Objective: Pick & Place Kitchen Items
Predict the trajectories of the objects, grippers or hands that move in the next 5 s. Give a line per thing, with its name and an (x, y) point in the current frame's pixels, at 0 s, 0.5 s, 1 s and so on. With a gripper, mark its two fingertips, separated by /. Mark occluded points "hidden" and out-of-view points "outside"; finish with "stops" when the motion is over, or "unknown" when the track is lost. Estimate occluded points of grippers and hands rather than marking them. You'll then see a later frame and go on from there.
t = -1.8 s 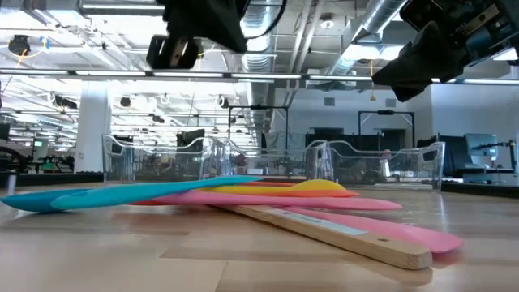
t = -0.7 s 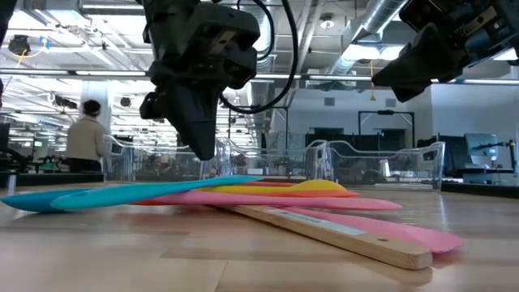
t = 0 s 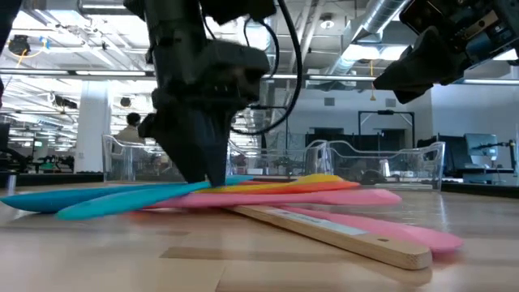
teal silicone spatula: (153, 196) (135, 192) (158, 153) (183, 102) (204, 95) (226, 28) (240, 21) (272, 20) (305, 19) (261, 13) (256, 11)
yellow silicone spoon: (266, 186) (261, 187) (254, 165) (259, 147) (285, 189) stops
orange silicone utensil: (242, 194) (234, 197) (227, 197) (221, 194) (217, 187) stops
pink silicone spatula: (271, 199) (265, 199) (256, 199) (249, 199) stops
robot's left gripper: (201, 189)/(217, 184) (206, 195)/(220, 191) (218, 181)/(223, 179) (238, 106)/(240, 103) (246, 89)/(247, 89) (246, 12)/(246, 11) (251, 12)/(251, 12) outside outside outside outside
robot's right gripper: (374, 84)/(374, 84) (374, 84)/(374, 84) (374, 84)/(374, 84) (374, 84)/(374, 84) (376, 89)/(376, 89) (376, 88)/(376, 88) (375, 87)/(375, 87) (350, 59)/(350, 59) (341, 53)/(341, 53) (318, 59)/(318, 59) (278, 35)/(278, 36)

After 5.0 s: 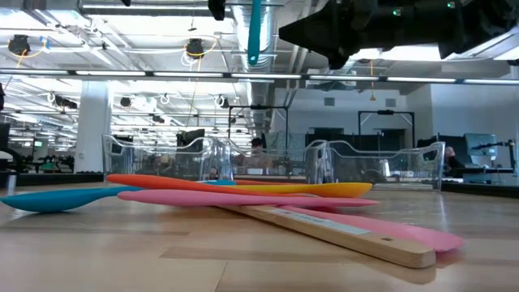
teal silicone spatula: (256, 11) (256, 10) (264, 11) (267, 10) (267, 12) (266, 13) (271, 14) (285, 28) (280, 63) (274, 94) (273, 119)
robot's right gripper: (278, 35)/(278, 36) (270, 24)/(271, 32) (252, 9)/(255, 24) (248, 22)/(250, 28) (251, 29)/(251, 30) (251, 29)/(252, 30) (254, 31)/(255, 32) (275, 49)/(275, 49) (285, 81)/(285, 81) (285, 132)/(286, 132) (281, 160)/(282, 160)

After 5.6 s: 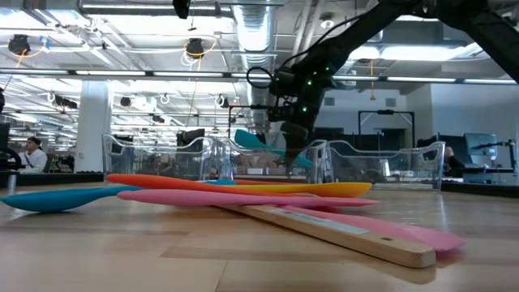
teal silicone spatula: (272, 149) (271, 163) (270, 182) stops
robot's left gripper: outside outside outside outside outside outside outside outside (178, 36)/(178, 36) (150, 121)/(149, 117) (129, 173)/(134, 167)
robot's right gripper: (286, 165)/(286, 164) (282, 164)/(284, 163) (295, 115)/(296, 115) (311, 59)/(311, 59) (326, 25)/(326, 25) outside outside outside (368, 5)/(368, 5) (371, 20)/(371, 21) (371, 22)/(371, 22)

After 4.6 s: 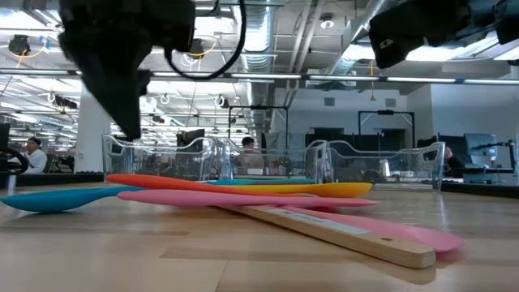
blue silicone spoon: (112, 195) (112, 195) (112, 195) (112, 195) (111, 194) (106, 193) (106, 141) (146, 80) (181, 40) (180, 60) (171, 84)
robot's left gripper: (140, 137)/(139, 132) (136, 176)/(142, 169) (142, 178)/(148, 170) (147, 204)/(154, 199) (147, 206)/(155, 202) (141, 207)/(142, 206) (134, 153)/(135, 152) (176, 67)/(176, 67) (192, 39)/(192, 39) (185, 64)/(185, 64) (175, 85)/(175, 85)
robot's right gripper: (371, 23)/(371, 23) (371, 22)/(371, 22) (371, 22)/(371, 22) (372, 24)/(372, 24) (372, 24)/(372, 24) (372, 25)/(372, 25) (373, 27)/(372, 27) (373, 28)/(373, 28) (372, 28)/(372, 28) (348, 46)/(348, 46) (336, 62)/(336, 62)

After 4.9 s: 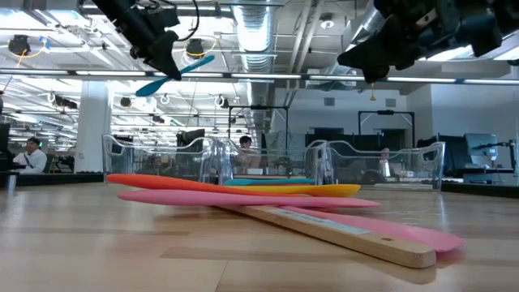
blue silicone spoon: (174, 76) (162, 117) (163, 133) (164, 155) (165, 169) (166, 175) stops
robot's left gripper: (178, 78)/(179, 78) (166, 119)/(166, 119) (167, 135)/(168, 135) (167, 161)/(167, 161) (169, 172)/(169, 172) (171, 173)/(172, 174) (170, 166)/(173, 169) (177, 124)/(179, 125) (191, 67)/(191, 67) (207, 13)/(207, 13) outside
robot's right gripper: (337, 60)/(337, 60) (335, 63)/(334, 63) (335, 62)/(335, 62) (336, 65)/(336, 65) (337, 68)/(337, 68) (337, 69)/(337, 69) (339, 73)/(339, 73) (339, 72)/(339, 72) (338, 72)/(338, 72) (338, 71)/(338, 71) (341, 63)/(341, 63)

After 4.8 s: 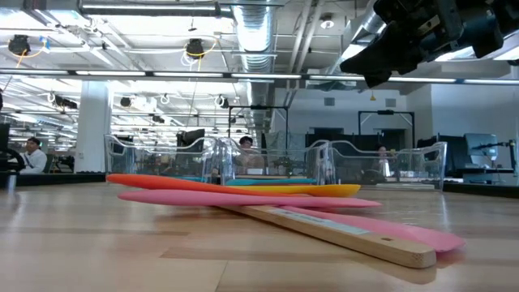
robot's left gripper: outside outside outside (292, 3)/(292, 3) (271, 118)/(272, 118) (270, 152)/(271, 151) (271, 151)/(276, 143) (270, 177)/(276, 172) (268, 198)/(275, 193) (267, 200)/(272, 196) (273, 192)/(275, 190)
robot's right gripper: (340, 67)/(339, 67) (341, 62)/(341, 62) (341, 62)/(341, 62) (343, 65)/(343, 65) (352, 66)/(352, 66) (358, 80)/(358, 80) (360, 85)/(360, 85) stops

